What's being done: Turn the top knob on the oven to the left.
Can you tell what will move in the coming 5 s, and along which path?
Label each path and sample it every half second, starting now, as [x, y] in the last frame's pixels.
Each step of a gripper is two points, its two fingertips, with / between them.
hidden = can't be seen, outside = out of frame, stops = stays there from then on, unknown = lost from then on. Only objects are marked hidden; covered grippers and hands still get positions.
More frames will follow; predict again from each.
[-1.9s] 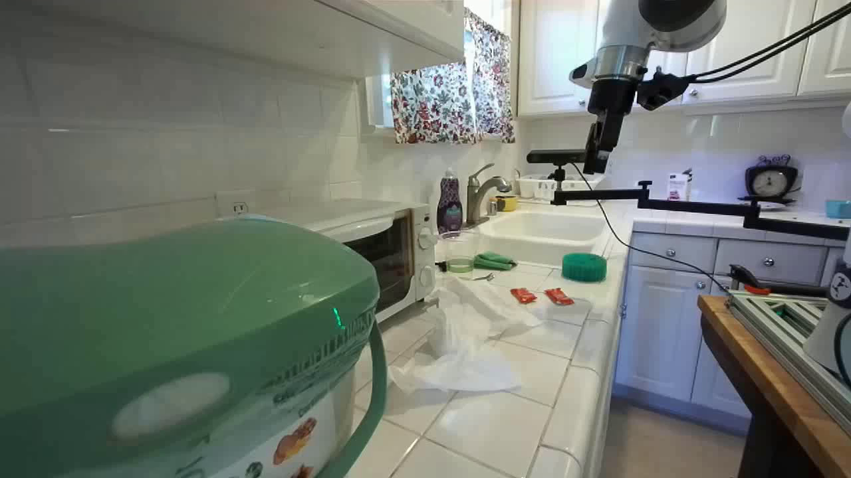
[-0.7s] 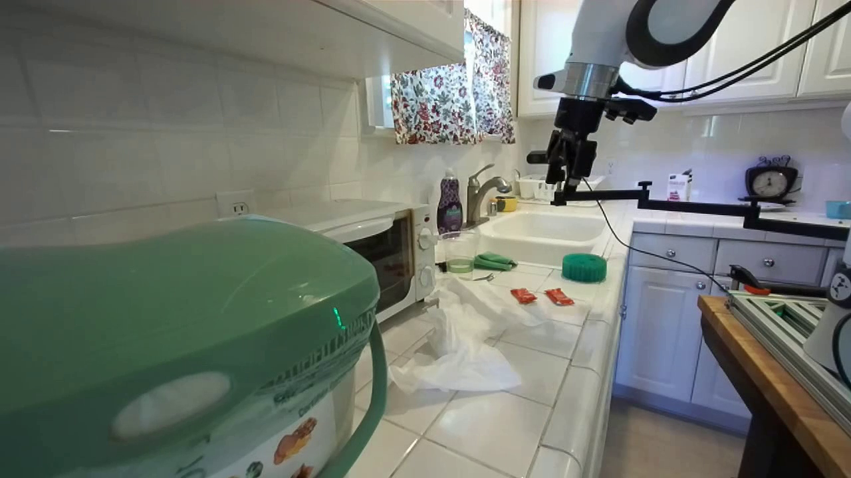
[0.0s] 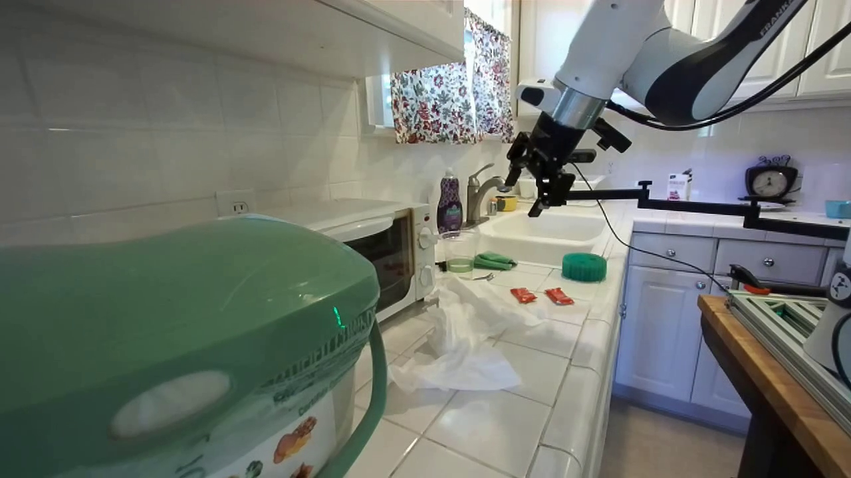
gripper: [508, 185]/[531, 215] [495, 180]/[515, 216] [476, 201]/[496, 238] [449, 220]/[468, 260] [438, 223]/[454, 264] [438, 223]/[453, 264] [432, 221]/[447, 263] [429, 216]/[442, 260] [429, 221]/[439, 258] [429, 222]/[435, 249] [429, 229]/[431, 242]

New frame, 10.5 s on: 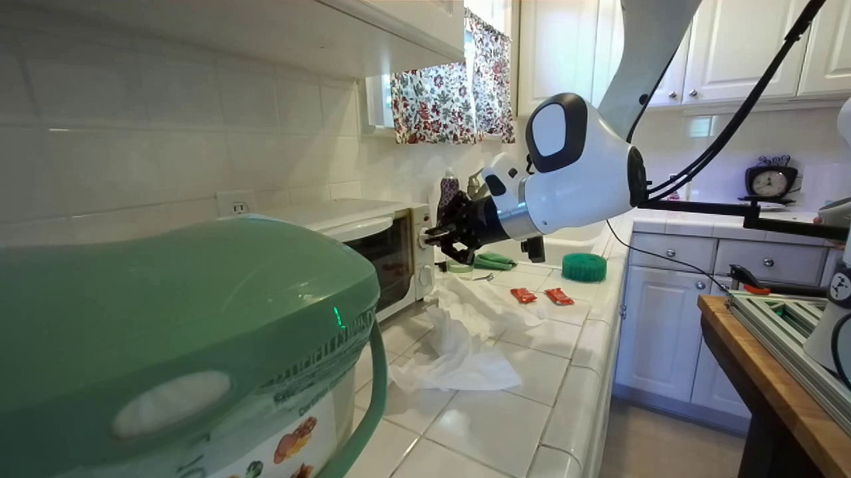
gripper: [428, 236]/[428, 243] [428, 236]/[428, 243] [433, 233]/[433, 239] [438, 230]/[438, 237] [437, 230]/[439, 237] [437, 230]/[440, 236] [438, 231]/[441, 236] [439, 231]/[443, 236] [440, 233]/[444, 237] [446, 256]/[457, 262] [444, 270]/[478, 282]

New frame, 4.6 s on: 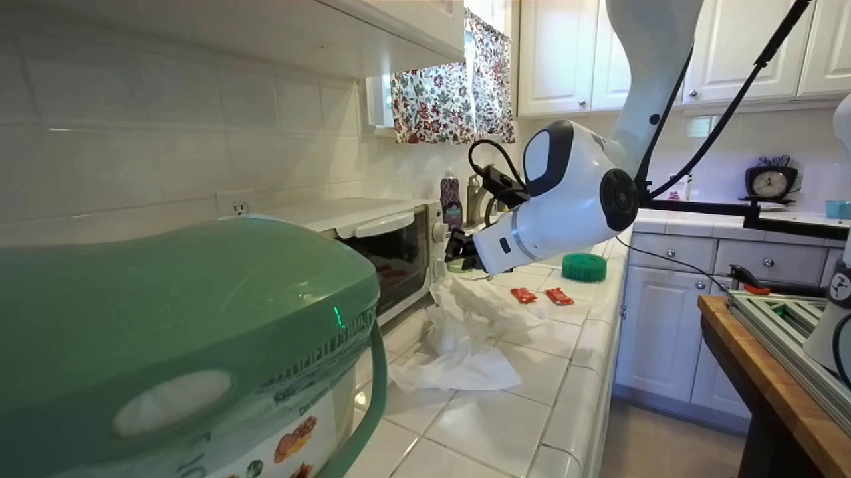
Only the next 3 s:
gripper: [446, 258]/[461, 266] [444, 272]/[483, 285] [450, 270]/[494, 285] [475, 280]/[525, 296] [480, 302]/[537, 325] [457, 270]/[516, 291] [461, 255]/[520, 272]

